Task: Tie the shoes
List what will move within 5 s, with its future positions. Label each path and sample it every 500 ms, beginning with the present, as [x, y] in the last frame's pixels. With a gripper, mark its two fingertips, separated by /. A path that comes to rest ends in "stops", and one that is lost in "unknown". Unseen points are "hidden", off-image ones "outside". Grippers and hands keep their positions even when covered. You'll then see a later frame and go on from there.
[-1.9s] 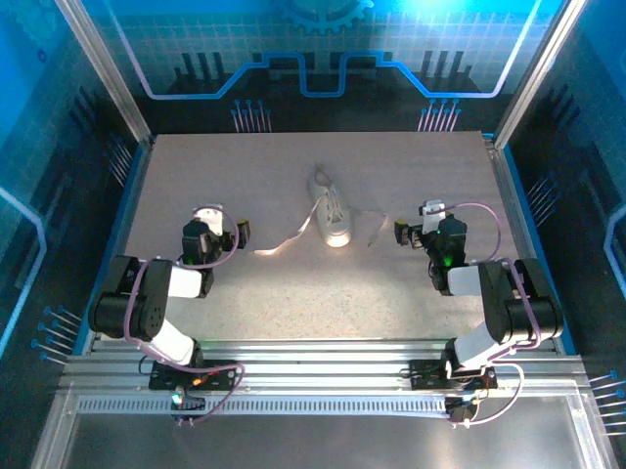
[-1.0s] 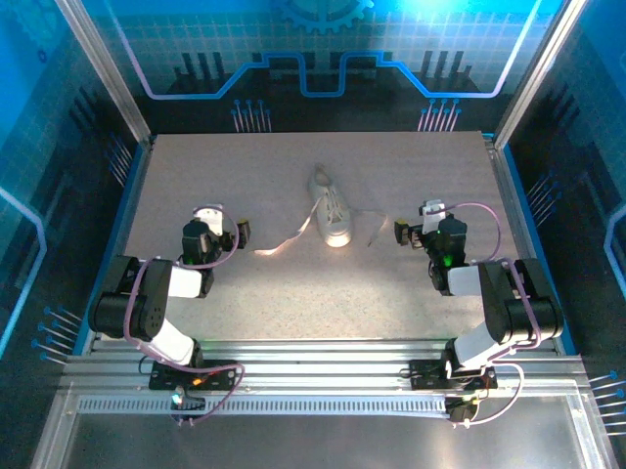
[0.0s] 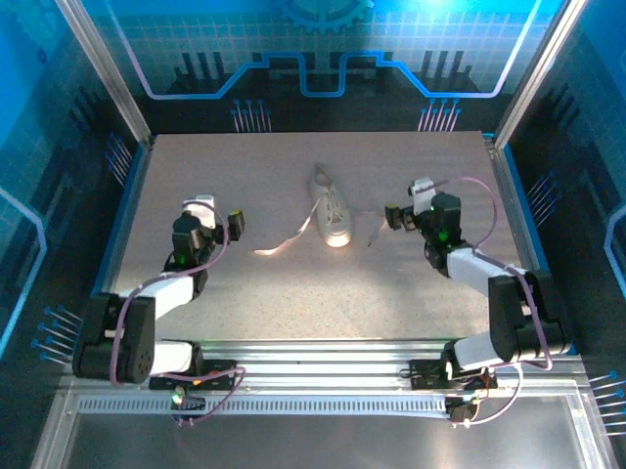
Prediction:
white sneaker: [331, 208] [331, 208] [324, 221] [317, 235] [310, 248] [305, 246] stops
white shoelace: [325, 219] [325, 219] [323, 229] [322, 240] [321, 250] [310, 250] [308, 249] [321, 249] [329, 250] [331, 246] [321, 251]
robot's left gripper: [203, 209]/[236, 211] [255, 194]/[275, 190] [304, 224]/[315, 221] [296, 254]/[308, 251] [259, 244]/[283, 250] [254, 262]/[263, 266] [253, 250]/[253, 250] [301, 254]/[301, 254] [327, 253]/[327, 253] [333, 245]/[348, 248] [256, 224]/[274, 222]
robot's right gripper: [392, 205]/[425, 195] [354, 187]/[373, 185] [343, 222]/[351, 222] [336, 251]/[343, 249] [356, 243]/[369, 239] [335, 276]/[344, 270] [314, 275]/[324, 269] [383, 255]/[405, 250] [385, 259]/[390, 257] [395, 232]/[395, 232] [302, 258]/[302, 258]

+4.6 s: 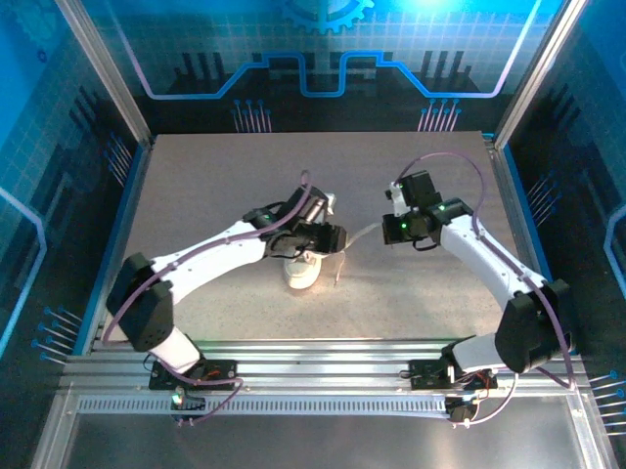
white shoelace: [332, 245] [318, 253] [305, 260] [302, 262] [302, 262] [302, 259] [302, 258] [302, 258] [305, 258] stops
robot's left gripper: [326, 238]/[341, 240] [244, 228]/[262, 224] [226, 253]/[243, 247] [235, 289]/[242, 282] [245, 298]/[256, 291] [259, 276]/[259, 276] [265, 266]/[265, 266] [266, 265]/[266, 265] [266, 265]/[266, 265] [260, 248]/[271, 246] [279, 250]/[286, 260]
robot's right gripper: [387, 232]/[387, 232] [280, 260]/[281, 260] [261, 263]/[274, 259] [295, 247]/[308, 242] [310, 251]/[322, 245] [307, 260]/[316, 254] [281, 273]/[290, 262] [267, 272]/[273, 261] [271, 270]/[271, 270] [291, 257]/[291, 257] [305, 266]/[305, 266]

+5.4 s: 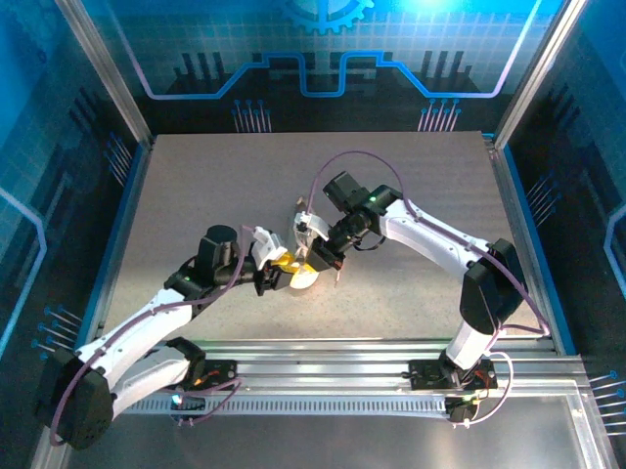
robot's left gripper: [294, 260]/[299, 270] [301, 270]/[301, 270] [285, 262]/[285, 262] [282, 264]/[282, 264] [283, 262]/[283, 262] [283, 262]/[283, 262] [283, 261]/[283, 261] [285, 253]/[285, 253] [294, 254]/[294, 254] [300, 250]/[300, 250] [303, 246]/[303, 246]
robot's right gripper: [306, 268]/[306, 268] [304, 268]/[305, 264] [302, 249]/[310, 242] [303, 250]/[311, 244] [301, 247]/[308, 241] [298, 244]/[303, 239] [304, 250]/[309, 245] [306, 243]/[306, 243] [306, 240]/[306, 240] [305, 241]/[305, 241] [308, 242]/[317, 237]

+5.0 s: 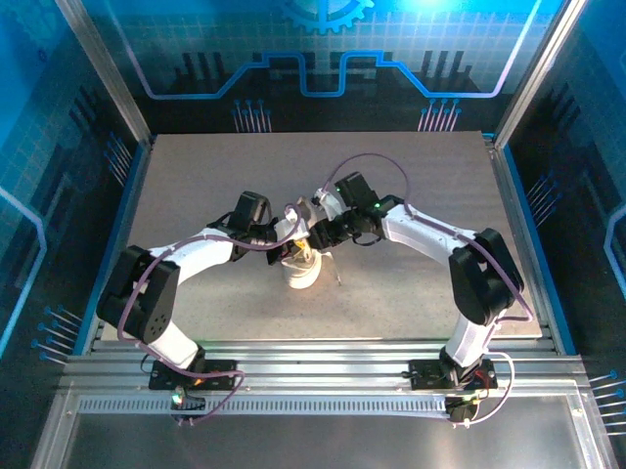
white shoelace: [309, 253] [309, 253] [309, 253] [309, 253] [309, 252] [309, 250] [309, 249] [305, 248] [303, 249] [297, 239] [296, 237]
robot's left gripper: [303, 246]/[303, 246] [304, 244]/[304, 244] [304, 243]/[304, 243] [304, 243]/[304, 243] [295, 238]/[298, 248] [292, 224]/[299, 234] [303, 225]/[303, 225] [280, 215]/[280, 215] [270, 225]/[270, 225] [243, 217]/[243, 217] [200, 218]/[200, 218]
robot's right gripper: [308, 241]/[317, 237] [308, 229]/[319, 227] [307, 230]/[312, 230] [305, 230]/[306, 230] [310, 219]/[310, 219] [293, 216]/[294, 216] [292, 220]/[297, 216] [334, 242]/[349, 235] [325, 260]/[331, 255] [348, 251]/[348, 251] [366, 234]/[366, 234]

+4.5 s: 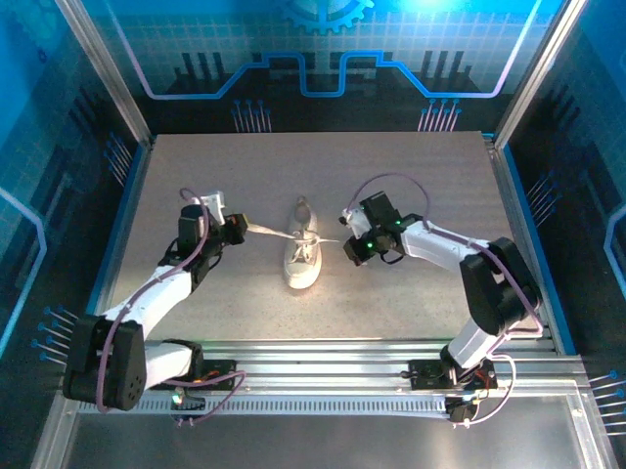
white shoelace: [297, 239] [296, 237] [295, 234] [292, 234] [293, 234] [299, 243] [301, 245] [303, 244] [306, 242] [310, 239] [314, 239]
robot's left gripper: [244, 217]/[244, 217] [200, 218]/[200, 218] [189, 220]/[189, 220] [179, 224]/[179, 224] [183, 229]/[183, 229] [214, 235]/[218, 232] [224, 219]/[239, 218] [250, 237]/[261, 248] [259, 242]/[267, 250] [265, 220]/[265, 220] [277, 207]/[277, 207]
robot's right gripper: [348, 252]/[348, 252] [366, 234]/[366, 234] [378, 234]/[378, 234] [382, 237]/[382, 237] [380, 236]/[380, 236] [359, 244]/[371, 241] [361, 246]/[376, 241] [339, 255]/[353, 250] [339, 256]/[353, 250] [338, 253]/[351, 248] [308, 235]/[318, 227]

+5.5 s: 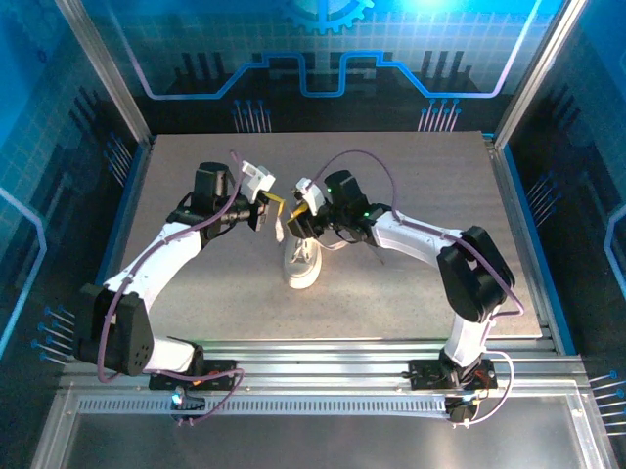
white shoelace: [316, 238] [316, 239] [317, 239] [317, 239] [318, 239] [318, 239] [317, 238] [310, 235] [300, 232] [299, 241] [297, 246]
robot's left gripper: [283, 203]/[283, 203] [283, 210]/[284, 211] [279, 210]/[286, 220] [288, 217]/[294, 226] [298, 217]/[298, 217] [299, 212]/[299, 212] [299, 214]/[299, 214] [299, 230]/[299, 230] [300, 234]/[300, 234] [299, 219]/[299, 219] [296, 221]/[296, 221]
robot's right gripper: [288, 224]/[295, 216] [295, 219]/[295, 218] [297, 216]/[297, 216] [298, 218]/[298, 218] [305, 219]/[315, 209] [366, 241]/[382, 235] [375, 244]/[375, 244] [291, 183]/[291, 183] [263, 191]/[274, 186] [315, 228]/[327, 219] [296, 240]/[306, 223]

